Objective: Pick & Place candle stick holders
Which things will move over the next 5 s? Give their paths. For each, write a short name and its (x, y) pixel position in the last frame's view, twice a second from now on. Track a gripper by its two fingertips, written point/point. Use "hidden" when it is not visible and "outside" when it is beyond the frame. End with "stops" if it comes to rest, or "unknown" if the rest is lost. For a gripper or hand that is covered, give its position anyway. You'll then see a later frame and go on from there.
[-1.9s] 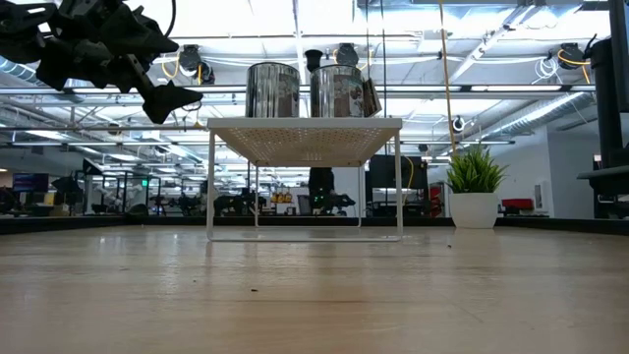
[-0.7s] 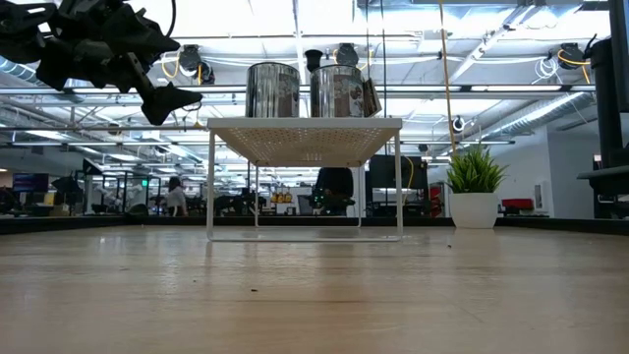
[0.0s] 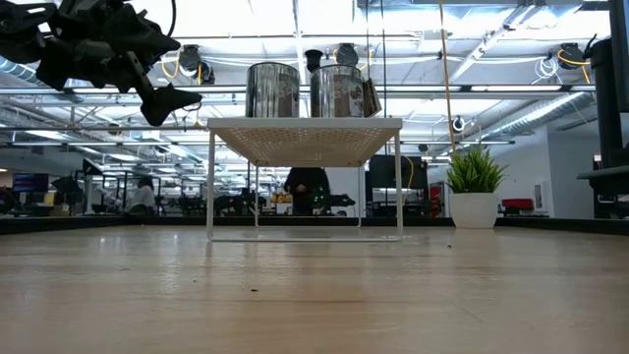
robot's left gripper: (201, 97)/(178, 48) (201, 97)/(178, 49) (201, 97)/(179, 48) (201, 98)/(180, 49) (203, 101)/(185, 54) (203, 101)/(185, 54) (203, 101)/(185, 54) (203, 101)/(185, 55) (203, 101)/(185, 55) (203, 101)/(185, 55) (205, 103)/(189, 59)

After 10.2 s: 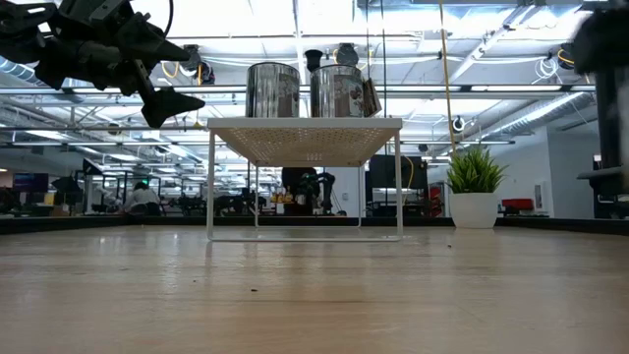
shiny metal candle holder: (627, 128) (466, 42) (335, 38) (317, 67) (316, 79) (313, 81) (316, 82) stops
robot's right gripper: outside (457, 43)/(450, 87) (315, 46)/(325, 75) (299, 82)/(312, 98) (294, 80)/(309, 97) (289, 79)/(304, 91) (286, 76)/(299, 81) (289, 71)/(302, 73) (290, 39)/(303, 45) (335, 39)/(337, 44) (330, 59)/(330, 59)

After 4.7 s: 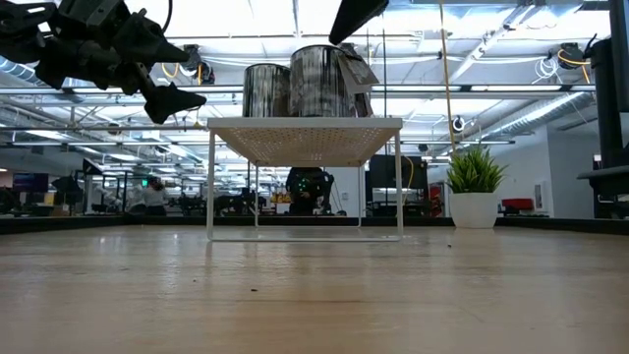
robot's left gripper: (206, 100)/(188, 60) (206, 100)/(188, 60) (206, 101)/(189, 61) (206, 102)/(190, 58) (195, 50)/outside (170, 51)/(131, 2) (165, 64)/(132, 22) (164, 62)/(131, 20) (187, 61)/(155, 20) (182, 75)/(148, 36) (179, 93)/(147, 56)
robot's right gripper: (331, 46)/(331, 47) (327, 72)/(327, 72) (315, 78)/(315, 78) (324, 9)/(324, 9) outside outside (497, 16)/(497, 16) (500, 48)/(500, 48) (482, 37)/(482, 37) (497, 39)/(497, 39) (496, 58)/(496, 58)

